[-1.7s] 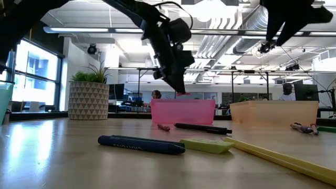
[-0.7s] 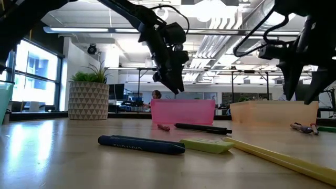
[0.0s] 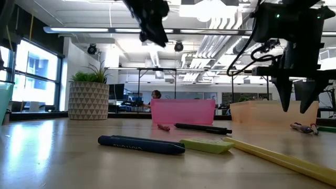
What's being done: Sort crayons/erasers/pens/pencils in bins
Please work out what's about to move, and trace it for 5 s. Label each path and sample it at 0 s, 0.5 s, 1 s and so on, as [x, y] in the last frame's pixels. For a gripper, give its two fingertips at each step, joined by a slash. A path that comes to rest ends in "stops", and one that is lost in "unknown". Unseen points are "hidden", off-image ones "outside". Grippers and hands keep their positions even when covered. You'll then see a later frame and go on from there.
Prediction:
purple pen: [301, 128] [302, 128] [303, 128] [297, 124] [265, 103] [257, 83] [260, 80] [263, 91] hidden hidden hidden
robot's left gripper: [164, 45]/[166, 41] [156, 27]/[156, 21] [151, 30]/[151, 25] [139, 47]/[138, 43] [132, 65]/[132, 62] [134, 72]/[137, 68] [143, 70]/[148, 64] [151, 67]/[159, 61] [148, 70]/[163, 62] [148, 84]/[165, 76] [148, 103]/[165, 98]
robot's right gripper: [286, 112]/[300, 113] [285, 124]/[300, 124] [287, 130]/[295, 130] [282, 126]/[283, 126] [250, 101]/[251, 102] [244, 75]/[245, 75] [250, 73]/[250, 73] [251, 91]/[252, 91] [252, 98]/[255, 98] [251, 98]/[256, 98] [257, 99]/[262, 99]

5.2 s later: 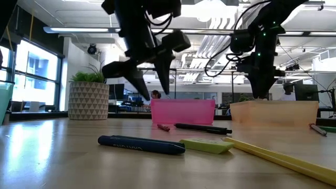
red crayon: [164, 128] [164, 128] [164, 128] [164, 128] [164, 128] [158, 127] [152, 127] [153, 127] [159, 117] [209, 77] [239, 41]
robot's left gripper: [150, 100]/[166, 94] [153, 89]/[168, 83] [153, 87]/[170, 82] [154, 116]/[172, 112] [150, 132]/[169, 130] [148, 133]/[158, 133] [148, 134]/[150, 134] [152, 135]/[153, 135] [161, 119]/[162, 119] [211, 78]/[212, 77] [241, 41]/[241, 41]
robot's right gripper: [256, 98]/[261, 99] [254, 98]/[259, 98] [253, 98]/[258, 98] [253, 98]/[257, 98] [252, 97]/[256, 97] [251, 97]/[255, 97] [252, 94]/[255, 94] [257, 70]/[259, 73] [269, 45]/[267, 52] [271, 26]/[265, 35] [261, 4]/[254, 14]

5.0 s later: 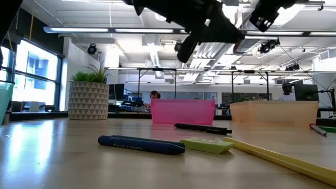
red crayon: [239, 41] [250, 17] [251, 16] [257, 22] [293, 38] [333, 33] hidden hidden hidden hidden hidden
robot's left gripper: [241, 41]/[241, 41] [250, 16]/[251, 16] [250, 15]/[250, 14] [248, 18]/[250, 15] [231, 51]/[239, 44] [217, 70]/[222, 67] [209, 78]/[212, 76] [201, 85]/[203, 83] [176, 97]/[178, 96] [163, 100]/[165, 100] [148, 104]/[151, 104]
robot's right gripper: [261, 4]/[254, 14] [252, 2]/[246, 13] [248, 10]/[246, 15] [250, 16]/[249, 17] [294, 33]/[294, 34] outside outside outside outside outside/[331, 58] [327, 79]/[313, 80]

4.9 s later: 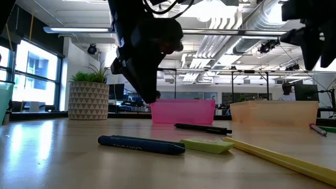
blue pencil with red eraser cap: [318, 130] [318, 130] [318, 130] [318, 130] [318, 130] [319, 130] [320, 129] [289, 111] [253, 84] [238, 59] [233, 32]
robot's left gripper: [151, 104]/[153, 103] [147, 105]/[149, 104] [148, 105]/[150, 104] [148, 104]/[151, 104] [149, 104]/[151, 104] [148, 104]/[150, 104] [127, 97]/[129, 97] [135, 66]/[137, 65] [155, 53]/[157, 52] [179, 57]/[180, 55] [206, 22]/[208, 18]
robot's right gripper: [322, 69]/[310, 71] [332, 87]/[316, 87] [313, 83]/[297, 84] [320, 110]/[302, 111] [331, 132]/[313, 132] [319, 136]/[311, 135] [312, 133]/[311, 133] [286, 112]/[286, 112] [245, 81]/[245, 81] [228, 54]/[228, 54] [223, 26]/[223, 26]

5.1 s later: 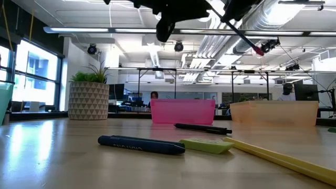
blue pencil with red eraser cap: [233, 27] [237, 6] [251, 6] [248, 6] [242, 7] [215, 17] [151, 23] [53, 12] hidden hidden hidden
robot's left gripper: [210, 15]/[211, 11] [215, 1]/outside outside outside outside outside [162, 4]/[162, 3] [99, 3]/[99, 2] outside outside outside
robot's right gripper: [224, 21]/[224, 21] outside outside outside outside outside outside [205, 16]/[204, 25] [196, 59]/[198, 65] [193, 92]/[198, 96] [193, 109]/[200, 112]

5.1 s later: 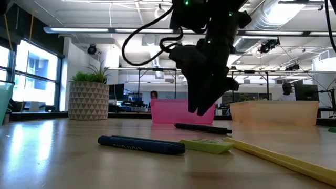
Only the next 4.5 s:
black pen: [203, 129] [203, 129] [205, 129] [214, 128] [225, 128] [230, 95] [237, 69] [252, 75] [260, 94] hidden
robot's left gripper: outside outside outside [39, 11]/[38, 5] [55, 19]/[55, 14] [72, 23]/[73, 15] [105, 27]/[108, 21] [118, 43]/[122, 37] [141, 39]/[145, 31] [132, 50]/[131, 35]
robot's right gripper: [191, 112]/[199, 115] [190, 121]/[199, 123] [190, 126]/[199, 127] [207, 134]/[212, 134] [213, 128]/[214, 128] [221, 92]/[221, 92] [227, 63]/[227, 63] [247, 73]/[247, 73] [256, 97]/[256, 97] [262, 104]/[264, 104]

